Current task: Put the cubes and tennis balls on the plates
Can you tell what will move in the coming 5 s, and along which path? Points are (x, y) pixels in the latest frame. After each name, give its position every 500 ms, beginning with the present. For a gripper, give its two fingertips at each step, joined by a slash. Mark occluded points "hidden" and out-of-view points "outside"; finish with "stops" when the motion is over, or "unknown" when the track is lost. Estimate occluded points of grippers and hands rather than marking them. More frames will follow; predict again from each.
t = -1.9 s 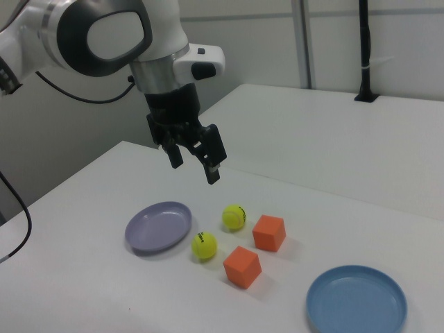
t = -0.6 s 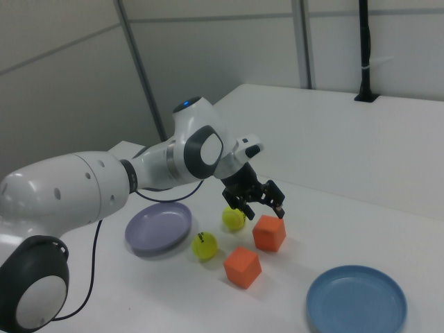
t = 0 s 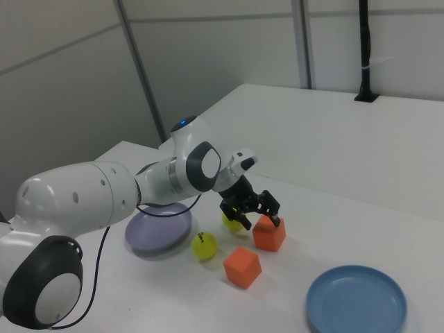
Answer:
orange cube: (269, 233) (277, 233) (285, 234) (306, 239) (345, 250) (355, 265) (349, 280) (347, 286) stops
gripper: (278, 225)/(251, 229) (276, 227)/(261, 230) (276, 226)/(264, 228) (306, 225)/(295, 226) (339, 223)/(327, 223) (365, 263)/(353, 262) (368, 252)/(338, 252) (271, 243)/(241, 246) (238, 254)/(209, 259) (253, 272)/(224, 278) (263, 271)/(234, 278)

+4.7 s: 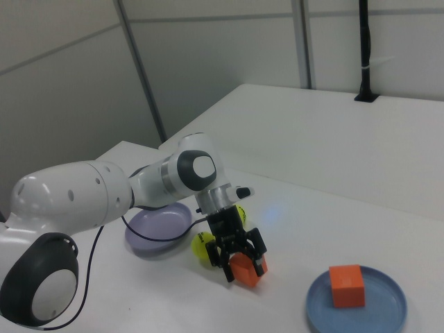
orange cube: (248, 267) (251, 263) (255, 260) (271, 265) (285, 271) (284, 270) (283, 270) (283, 273) (283, 278) (281, 285) (279, 292)
gripper: (261, 276)/(234, 281) (263, 269)/(236, 275) (262, 270)/(243, 274) (290, 265)/(278, 267) (332, 287)/(318, 286) (303, 265)/(282, 264) (294, 245)/(265, 250) (305, 261)/(275, 267) (303, 274)/(273, 280) (298, 280)/(283, 283) (304, 264)/(290, 267)

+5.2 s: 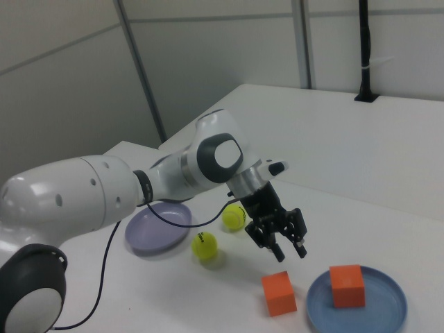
orange cube: (279, 294) (279, 294) (280, 294) (290, 297) (312, 305) (331, 311) (339, 312) (347, 313) (354, 314) stops
gripper: (304, 256)/(284, 261) (286, 280)/(251, 288) (292, 282)/(259, 292) (297, 288)/(273, 297) (328, 289)/(303, 296) (345, 305)/(313, 309) (331, 267)/(295, 268) (268, 202)/(240, 209) (252, 202)/(226, 210) (247, 207)/(222, 217) (250, 212)/(226, 223)

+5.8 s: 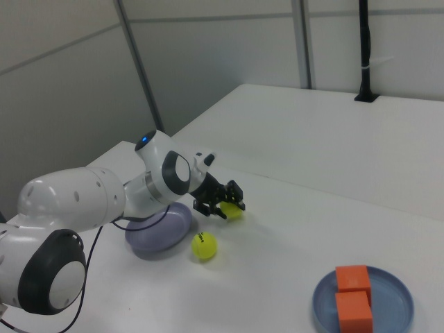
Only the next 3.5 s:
yellow tennis ball: (232, 208) (210, 211) (187, 214) (170, 215) (160, 215) (154, 214) stops
yellow tennis ball: (204, 246) (204, 246) (204, 246) (204, 246) (204, 246) (205, 242) (207, 235) (181, 215)
gripper: (244, 209)/(227, 217) (200, 196)/(183, 205) (191, 214)/(173, 223) (187, 200)/(162, 210) (214, 232)/(187, 242) (219, 241)/(192, 250) (222, 235)/(202, 242) (194, 212)/(175, 220)

